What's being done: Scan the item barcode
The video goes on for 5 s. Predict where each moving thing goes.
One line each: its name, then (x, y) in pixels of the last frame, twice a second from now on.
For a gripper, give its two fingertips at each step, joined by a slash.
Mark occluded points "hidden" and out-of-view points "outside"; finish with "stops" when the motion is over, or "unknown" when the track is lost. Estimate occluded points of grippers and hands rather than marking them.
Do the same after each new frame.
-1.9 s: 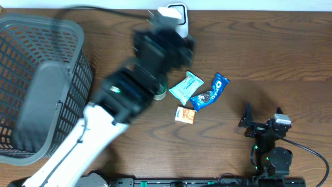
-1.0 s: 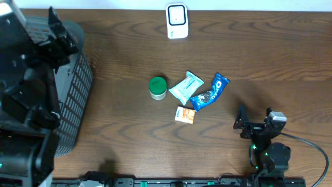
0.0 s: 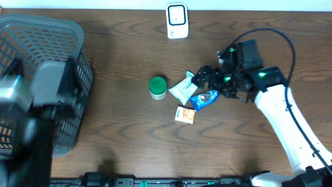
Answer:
robot's left gripper: (20, 59)/(68, 58) (2, 107)/(55, 108) (15, 146)/(62, 145) (22, 140)/(66, 137) (22, 141)/(64, 135) (23, 142)/(65, 135) (25, 142)/(66, 135) (29, 142)/(69, 135) (42, 138)/(80, 132) (67, 117)/(98, 112) (75, 115)/(103, 110)
robot's right gripper: (192, 80)/(214, 88) (173, 77)/(199, 86) (158, 79)/(184, 76) (153, 87)/(170, 69) (155, 99)/(167, 81) (152, 93)/(169, 86) (149, 92)/(170, 89) (155, 94)/(170, 92) (159, 90)/(175, 88) (147, 95)/(164, 95) (145, 93)/(161, 98)

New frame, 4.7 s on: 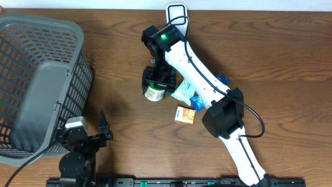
white jar with green lid: (155, 91) (159, 87) (164, 75) hidden hidden hidden hidden hidden hidden hidden (304, 84)
robot's left gripper: (71, 117)/(100, 112) (78, 111)/(105, 106) (92, 106)/(119, 107) stops
robot's right gripper: (145, 94)/(162, 97) (148, 91)/(164, 96) (154, 82)/(170, 86) (166, 29)/(182, 34) (167, 4)/(183, 8) (174, 4)/(189, 8) (227, 21)/(242, 29) (300, 59)/(298, 74) (299, 77)/(294, 92) (315, 47)/(312, 75) (210, 52)/(230, 71)

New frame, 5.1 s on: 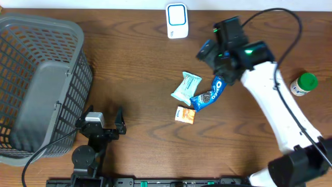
blue Oreo packet: (211, 93) (211, 93) (211, 93) (211, 94) (210, 92) (181, 68) (162, 66) (163, 57) (156, 7) (169, 19) (175, 21)
robot's right gripper: (201, 56)/(221, 75) (196, 81)/(207, 95) (209, 85)/(220, 100) (209, 92)/(216, 101) (210, 95)/(210, 95) (174, 67)/(174, 67) (155, 73)/(155, 73) (158, 65)/(158, 65) (165, 15)/(165, 15) (173, 13)/(173, 13) (176, 21)/(176, 21)

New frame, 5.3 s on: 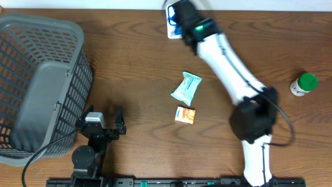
white jar with green lid: (304, 84) (308, 88) (313, 92) (316, 95) (318, 96) stops
blue Oreo packet: (178, 23) (227, 47) (275, 70) (295, 80) stops
mint green wipes packet: (187, 88) (187, 88) (187, 88) (187, 88) (187, 88) (187, 88) (186, 87) (182, 81) (165, 89) (154, 97) (156, 100)
robot's right gripper: (209, 27)/(209, 27) (272, 50)/(272, 50) (297, 77)/(298, 77) (287, 58)/(309, 70) (181, 59)/(202, 61) (173, 83)/(193, 91) (180, 83)/(192, 90) (185, 81)/(185, 81) (152, 84)/(152, 84) (152, 97)/(152, 97) (154, 101)/(154, 101)

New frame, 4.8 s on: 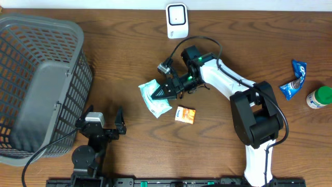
mint green wipes packet: (155, 98) (157, 103) (157, 78) (150, 46) hidden hidden hidden hidden (300, 64) (316, 71) (318, 79)
robot's right gripper: (153, 98)/(153, 98) (155, 102)/(155, 103) (158, 77)/(158, 77) (160, 26)/(160, 25) (177, 7)/(177, 7) (172, 15)/(172, 15) (181, 29)/(181, 28) (250, 32)/(250, 32) (308, 60)/(308, 61) outside (322, 63)/outside

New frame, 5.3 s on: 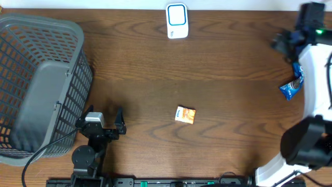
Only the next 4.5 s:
small orange tissue pack: (185, 115) (185, 115) (185, 115) (185, 115) (186, 116) (191, 123) (193, 132) (192, 128) (183, 76) hidden
robot's right gripper: (273, 44)/(297, 58) (184, 94)/(209, 99) (178, 111)/(202, 116) (175, 110)/(199, 115) (179, 114)/(196, 117) (184, 125)/(198, 126) (183, 131)/(197, 133) (183, 132)/(197, 134) (174, 74)/(187, 72) (174, 3)/(187, 1)

